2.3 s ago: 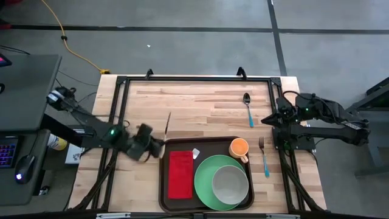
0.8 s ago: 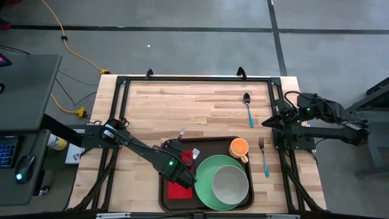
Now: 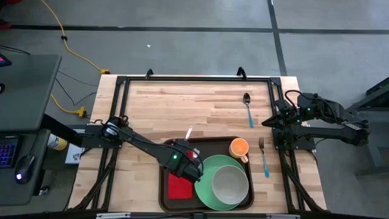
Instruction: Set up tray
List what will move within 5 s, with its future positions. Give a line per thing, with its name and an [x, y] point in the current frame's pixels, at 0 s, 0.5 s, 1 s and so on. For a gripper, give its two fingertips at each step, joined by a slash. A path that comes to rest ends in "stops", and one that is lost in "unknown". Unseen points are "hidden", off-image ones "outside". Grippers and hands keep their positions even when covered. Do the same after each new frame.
knife with cream handle: [182, 148] [182, 159] [181, 169] [183, 172] [185, 172] stops
robot's left gripper: [181, 151]/[182, 152] [180, 162]/[181, 163] [176, 174]/[177, 175] [178, 174]/[179, 175] [180, 175]/[181, 176] [181, 176]/[186, 179] [180, 163]/[185, 166] [177, 137]/[180, 140] [168, 125]/[171, 127] [157, 123]/[159, 125] [143, 112]/[145, 114]
robot's right gripper: [262, 125]/[262, 125] [262, 126]/[262, 126] [262, 127]/[262, 127] [262, 127]/[262, 127] [262, 127]/[262, 127] [262, 127]/[262, 127] [261, 125]/[261, 125] [261, 121]/[261, 121] [256, 112]/[256, 112] [264, 102]/[267, 99] [266, 127]/[273, 127]

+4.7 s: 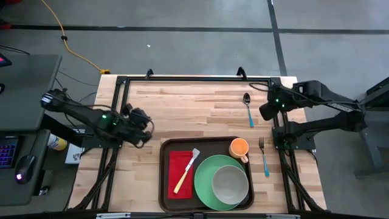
robot's left gripper: [150, 117]/[152, 119] [139, 108]/[140, 111] [135, 108]/[136, 110] [135, 109]/[136, 111] [135, 110]/[136, 113] stops
robot's right gripper: [266, 110]/[271, 107] [258, 136]/[264, 136] [255, 152]/[262, 151] [260, 158]/[267, 158] [258, 160]/[264, 159] [263, 160]/[270, 159] [259, 159]/[265, 158] [259, 159]/[263, 158] [261, 159]/[262, 159] [265, 158]/[265, 158] [268, 156]/[268, 156]

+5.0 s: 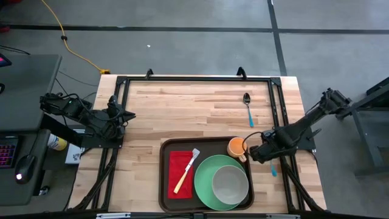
fork with blue handle: [270, 156] [252, 150] [208, 155] [184, 162] [170, 170] [173, 170] [173, 171] [176, 173] [179, 175] stops
robot's right gripper: [268, 156]/[268, 156] [249, 149]/[249, 149] [204, 154]/[204, 154] [174, 160]/[174, 160] [166, 169]/[166, 169] [172, 170]/[172, 170] [170, 171]/[170, 171] [176, 179]/[176, 179] [177, 177]/[177, 177] [179, 177]/[179, 177] [177, 177]/[180, 177]

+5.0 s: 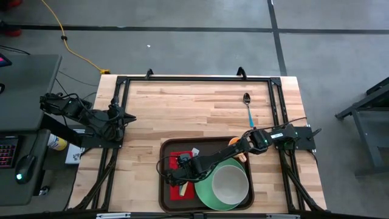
robot's right gripper: [177, 177]/[180, 177] [176, 169]/[180, 168] [207, 116]/[212, 115] [240, 90]/[244, 89] [246, 101]/[250, 100] [244, 109]/[248, 108] [242, 108]/[250, 107] [243, 110]/[250, 109] [244, 110]/[248, 109] [242, 110]/[244, 110] [242, 109]/[243, 109]

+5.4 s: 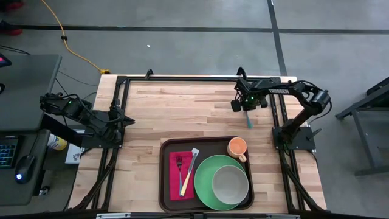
spoon with blue handle: [246, 110] [254, 116] [250, 141] [211, 164] [180, 174] [176, 175] stops
robot's right gripper: [242, 111]/[242, 111] [257, 114]/[257, 114] [245, 137]/[245, 137] [205, 158]/[205, 158] [172, 169]/[172, 169] [168, 169]/[168, 169] [170, 172]/[170, 172] stops

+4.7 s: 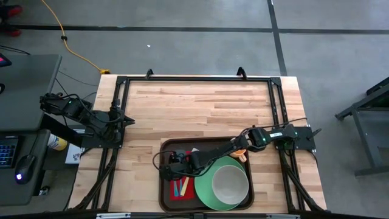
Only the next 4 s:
robot's right gripper: [172, 173]/[172, 173] [172, 173]/[172, 173] [172, 173]/[173, 173] [171, 173]/[174, 173] [177, 174]/[179, 174] [184, 178]/[186, 178] [184, 180]/[187, 180] stops

